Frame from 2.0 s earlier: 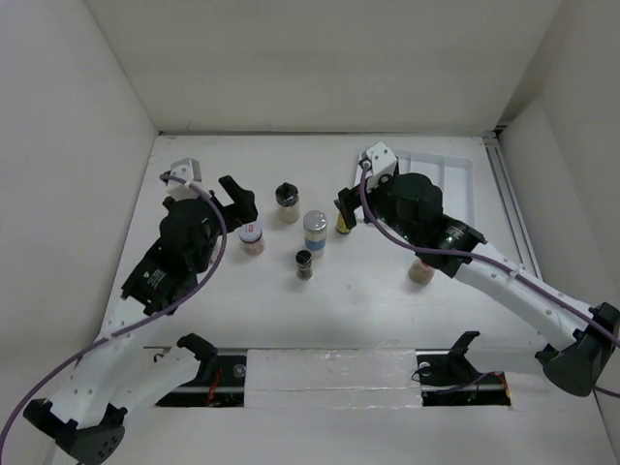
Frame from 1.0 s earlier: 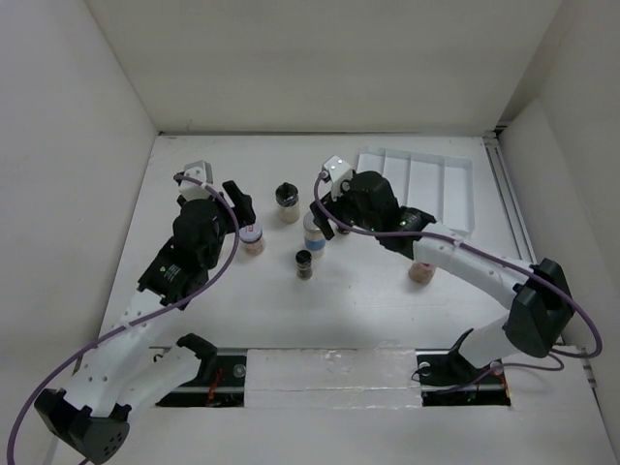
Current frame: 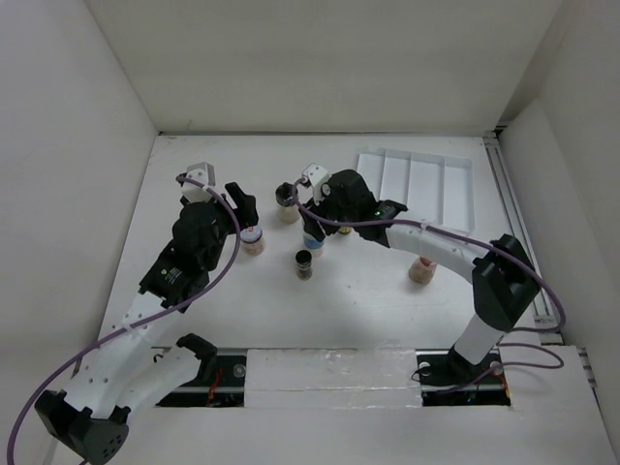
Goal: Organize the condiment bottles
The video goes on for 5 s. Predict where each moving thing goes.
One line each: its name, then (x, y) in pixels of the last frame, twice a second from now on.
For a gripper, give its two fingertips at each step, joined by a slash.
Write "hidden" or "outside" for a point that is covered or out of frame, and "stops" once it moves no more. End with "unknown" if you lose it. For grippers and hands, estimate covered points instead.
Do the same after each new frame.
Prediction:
blue-label shaker with silver lid: (315, 233) (353, 112) (369, 143) (374, 145) (378, 147) (376, 151) hidden hidden (376, 151) stops
slim yellow-label bottle: (345, 214) (345, 214) (345, 214) (345, 214) (345, 214) (345, 214) (345, 214) (342, 215) (345, 211) (372, 161) (398, 154)
robot's right gripper: (305, 227)/(318, 212) (349, 108)/(371, 96) (364, 132)/(382, 126) (366, 133)/(383, 127) (374, 138)/(392, 133) (364, 142)/(390, 135) (336, 188)/(362, 174) (333, 208)/(351, 198) (342, 196)/(351, 191) (370, 149)/(379, 146) (400, 146)/(409, 145)

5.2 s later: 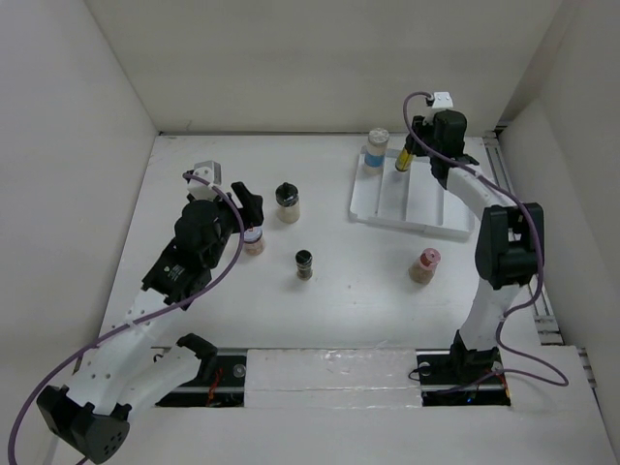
black-capped bottle of pale powder: (288, 202) (288, 202) (288, 202) (286, 202) (285, 201) (284, 203) (284, 203) (287, 201) (359, 142) (416, 115) (436, 157)
robot's left gripper: (234, 200)/(260, 196) (235, 200)/(261, 197) (232, 200)/(259, 196) (215, 197)/(243, 190) (220, 199)/(248, 193) (222, 200)/(250, 194) stops
robot's right gripper: (407, 138)/(417, 137) (396, 138)/(416, 136) (379, 127)/(380, 127) (281, 214)/(297, 195) (272, 190)/(290, 171) (270, 196)/(289, 176) (272, 203)/(290, 183) (274, 210)/(288, 195) (287, 187)/(301, 173) (423, 101)/(449, 99) (431, 150)/(451, 154)

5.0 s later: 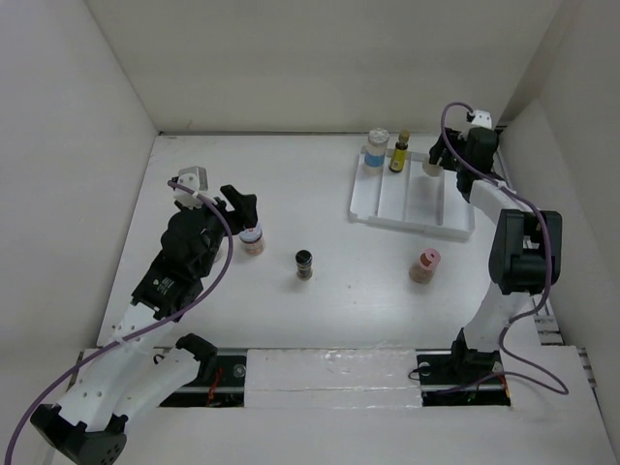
pink-capped spice bottle: (424, 266) (424, 266) (424, 266) (424, 266) (424, 266) (424, 264) (424, 256) (424, 229) (427, 207) (430, 185) (430, 184)
robot's left gripper: (226, 200)/(254, 195) (227, 200)/(255, 195) (229, 201)/(259, 196) (231, 201)/(263, 198) (229, 201)/(261, 199) (230, 201)/(261, 199) (232, 201)/(263, 199) (233, 201)/(265, 199) (235, 201)/(267, 199) (235, 201)/(268, 199) (237, 201)/(262, 198)
robot's right gripper: (431, 149)/(452, 153) (425, 155)/(446, 160) (420, 145)/(449, 150) (418, 220)/(448, 226) (415, 262)/(439, 266) (419, 261)/(445, 263) (420, 251)/(439, 251) (420, 187)/(439, 189) (423, 188)/(441, 190) (420, 177)/(450, 183) (318, 246)/(342, 226)

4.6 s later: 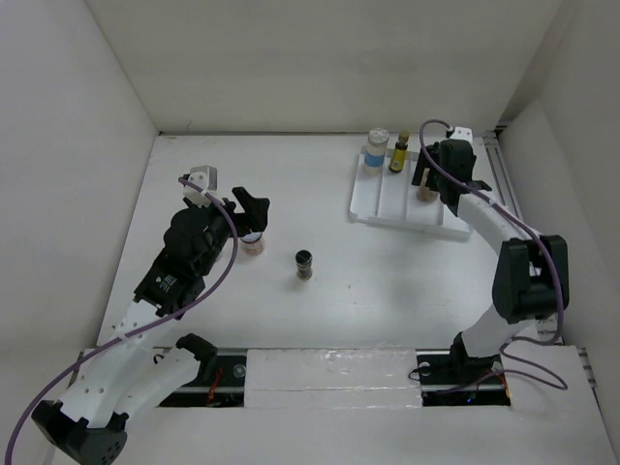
small dark pepper shaker: (304, 264) (303, 263) (302, 262) (372, 192) (453, 146) (465, 164) (461, 163) stops
robot's left gripper: (235, 201)/(267, 199) (236, 201)/(261, 198) (234, 200)/(261, 197) (234, 200)/(261, 198) (235, 201)/(262, 198) (236, 201)/(263, 198) (235, 201)/(262, 198) (234, 201)/(262, 198) (229, 210)/(264, 204) (237, 222)/(268, 217) (238, 228)/(267, 224)
robot's right gripper: (419, 175)/(449, 180) (310, 262)/(331, 238) (296, 267)/(309, 249) (326, 199)/(339, 190) (478, 131)/(495, 134) (462, 149)/(476, 152) (457, 156)/(470, 159) (456, 143)/(483, 149) (391, 164)/(420, 163) (360, 214)/(386, 204) (364, 213)/(390, 202)

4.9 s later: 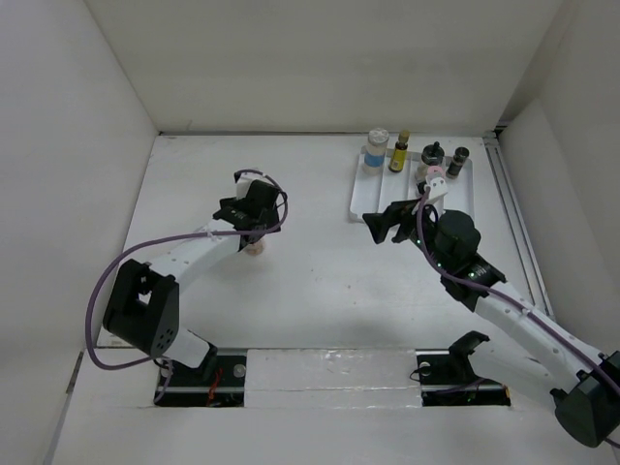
white-lidded jar of tan sauce: (252, 238) (278, 218) (321, 188) (367, 162) (373, 167) (371, 170) (369, 173) stops
robot's left gripper: (238, 227)/(267, 223) (239, 226)/(259, 222) (316, 147)/(338, 147) (357, 155)/(377, 157) (362, 153)/(381, 157) (361, 160)/(379, 165) (362, 154)/(385, 160) (328, 134)/(361, 136) (189, 210)/(220, 188) (190, 239)/(220, 218) (190, 243)/(217, 223)
robot's right gripper: (363, 213)/(390, 203) (369, 212)/(396, 202) (389, 208)/(417, 200) (405, 206)/(435, 199) (403, 209)/(431, 202) (400, 210)/(428, 204) (400, 210)/(429, 203) (399, 211)/(427, 204) (387, 217)/(415, 209) (379, 223)/(405, 213) (376, 224)/(402, 215)

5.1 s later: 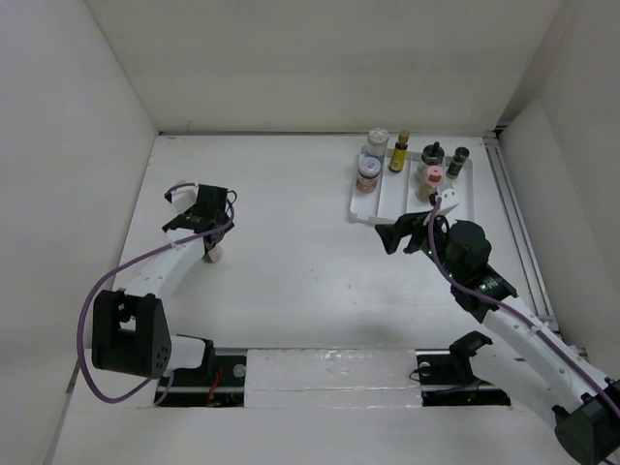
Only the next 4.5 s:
white-lidded jar of brown sauce: (205, 245) (206, 244) hidden (364, 198) stops
robot's left gripper: (190, 247)/(217, 227) (197, 244)/(213, 232) (290, 186)/(312, 182) (357, 188)/(378, 189) (360, 177)/(380, 180) (358, 182)/(377, 185) (353, 181)/(386, 186) (326, 124)/(368, 123) (209, 210)/(248, 196) (221, 230)/(258, 216)
robot's right gripper: (375, 225)/(402, 215) (375, 225)/(401, 215) (380, 221)/(408, 212) (423, 209)/(454, 207) (414, 214)/(445, 214) (416, 213)/(447, 213) (416, 213)/(446, 213) (406, 216)/(436, 214) (369, 238)/(383, 228) (330, 298)/(344, 281)

